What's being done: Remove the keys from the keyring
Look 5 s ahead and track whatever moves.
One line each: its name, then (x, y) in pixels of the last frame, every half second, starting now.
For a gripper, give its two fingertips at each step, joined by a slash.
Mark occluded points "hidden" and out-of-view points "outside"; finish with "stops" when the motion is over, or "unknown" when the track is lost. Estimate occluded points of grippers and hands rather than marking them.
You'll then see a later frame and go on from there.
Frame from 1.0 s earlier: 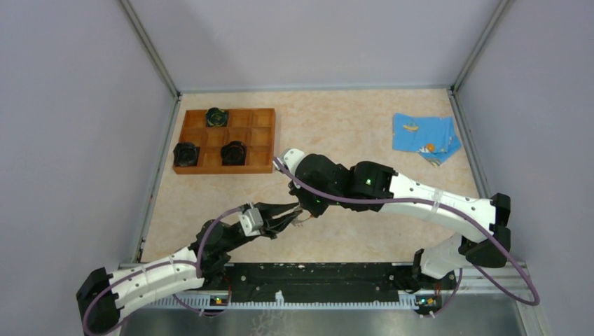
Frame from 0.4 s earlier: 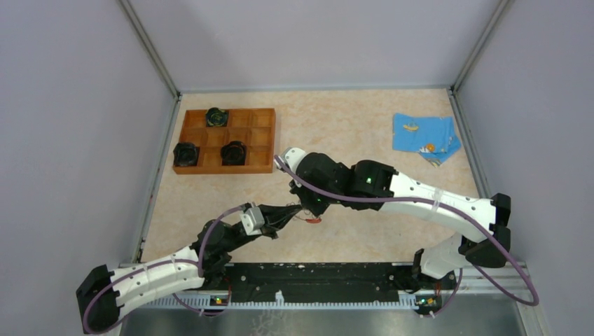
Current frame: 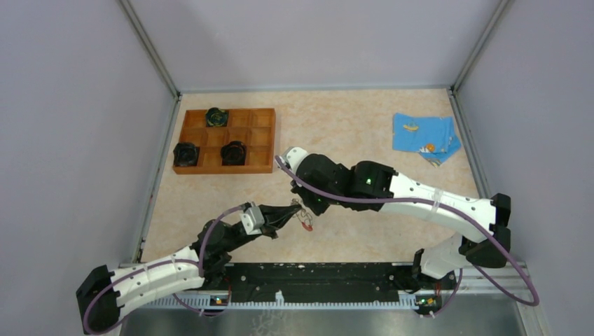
large metal keyring with red handle: (303, 215) (304, 219) (314, 210) (315, 212) (316, 214) (311, 215) stops
robot's right gripper: (306, 202)/(306, 201) (312, 205)/(313, 204) (311, 201)/(312, 201) (312, 200)/(312, 199) (311, 201)/(311, 200) (310, 202)/(311, 202) (310, 204)/(311, 203) (313, 199)/(314, 199) (316, 199)/(316, 198) (317, 202)/(317, 201) (322, 198)/(322, 197)

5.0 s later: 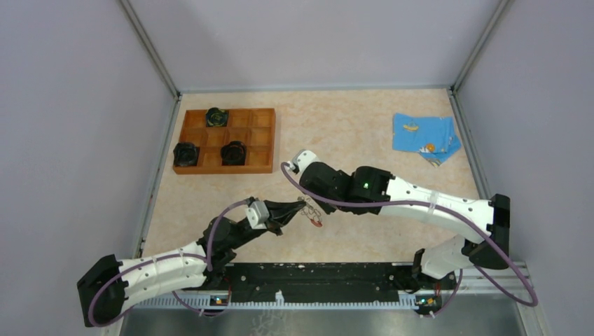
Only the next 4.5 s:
large metal keyring with red handle: (311, 212) (308, 203) (313, 193) (311, 196) stops
robot's left gripper: (305, 202)/(305, 202) (304, 193)/(304, 193) (304, 198)/(304, 198) (289, 193)/(308, 200) (282, 190)/(303, 194) (281, 191)/(303, 195) (281, 186)/(303, 190) (272, 176)/(296, 180) stops
robot's right gripper: (323, 197)/(324, 196) (351, 180)/(352, 180) (349, 176)/(349, 176) (342, 180)/(343, 180) (344, 187)/(345, 187) (344, 188)/(349, 188) (344, 177)/(367, 174) (362, 163)/(391, 161) stops

